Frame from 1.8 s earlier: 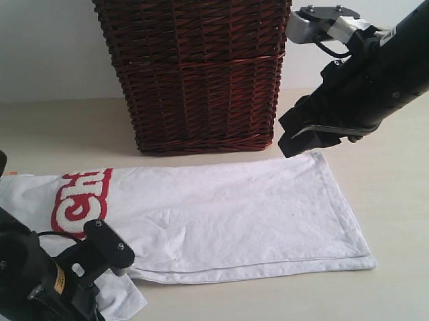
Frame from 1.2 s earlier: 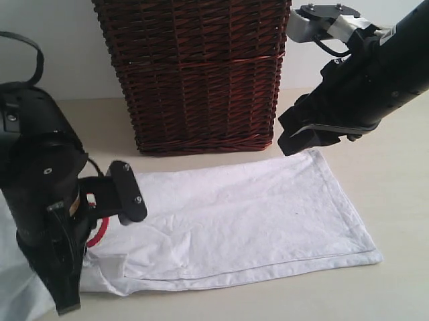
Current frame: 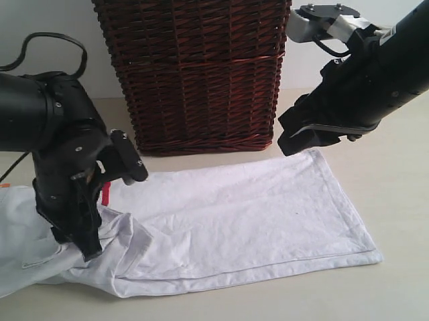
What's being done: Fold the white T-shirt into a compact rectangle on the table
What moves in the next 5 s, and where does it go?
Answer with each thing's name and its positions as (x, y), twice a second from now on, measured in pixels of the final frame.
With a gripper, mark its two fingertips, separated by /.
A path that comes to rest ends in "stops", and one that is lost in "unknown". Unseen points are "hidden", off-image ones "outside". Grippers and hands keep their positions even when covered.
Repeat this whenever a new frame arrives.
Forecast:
robot's left gripper: (67, 208)/(80, 241) (58, 175)/(79, 195) (70, 252)/(79, 266) (69, 208)/(81, 226) (121, 221)/(136, 244) (128, 220)/(144, 242) (134, 234)/(135, 236) (146, 254)/(147, 256) (88, 207)/(104, 230) (136, 242)/(154, 264) (94, 203)/(116, 220)

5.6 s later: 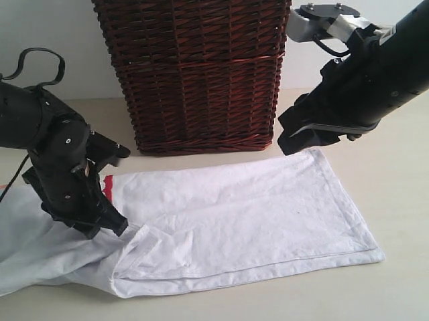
white T-shirt with red lettering: (182, 226) (182, 226) (182, 226) (182, 225) (182, 225) (182, 225) (182, 225) (183, 226) (186, 228) (142, 213) (134, 212)
robot's left gripper: (76, 224)/(97, 236) (62, 191)/(103, 208) (61, 214)/(96, 227) (70, 224)/(75, 226) (57, 211)/(75, 217) outside/(50, 203) outside outside/(20, 215) (22, 234)/(27, 231) outside (176, 142)/(184, 143)
robot's right gripper: (280, 149)/(301, 142) (280, 149)/(301, 142) (280, 149)/(301, 142) (280, 149)/(301, 142) (280, 149)/(301, 142) (280, 149)/(301, 143) (284, 152)/(303, 146) (310, 115)/(330, 108) (339, 98)/(360, 88) (365, 78)/(382, 70) (367, 93)/(383, 84)

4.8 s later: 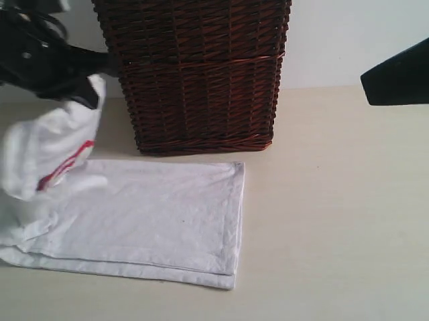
white T-shirt with red lettering: (115, 205) (161, 222) (161, 222) (161, 222) (161, 222) (161, 222) (161, 222) (161, 222) (175, 218) (193, 213) (199, 211)
robot's left gripper: (76, 102)/(82, 101) (226, 186)/(262, 204) (203, 188)/(205, 189) (225, 229)/(225, 229) (244, 220)/(244, 220) (211, 92)/(212, 93) outside outside stops
robot's right gripper: (366, 86)/(382, 77) (367, 94)/(383, 85) (367, 94)/(383, 85) (367, 95)/(383, 85) (378, 90)/(393, 81) outside (322, 187)/(348, 180) (240, 207)/(240, 207) (243, 233)/(243, 233) (278, 193)/(278, 193) (278, 149)/(279, 149)

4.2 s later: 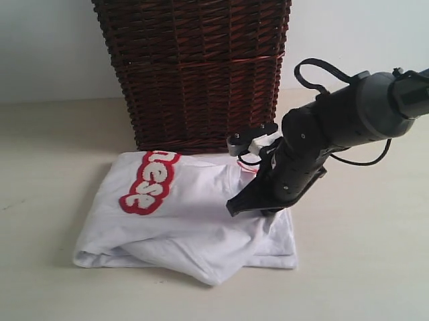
white T-shirt with red lettering: (189, 213) (195, 212) (202, 211) stops
robot's right gripper: (264, 213)/(264, 213) (280, 189)/(280, 189) (291, 113)/(291, 113) (410, 13)/(411, 13) outside stops

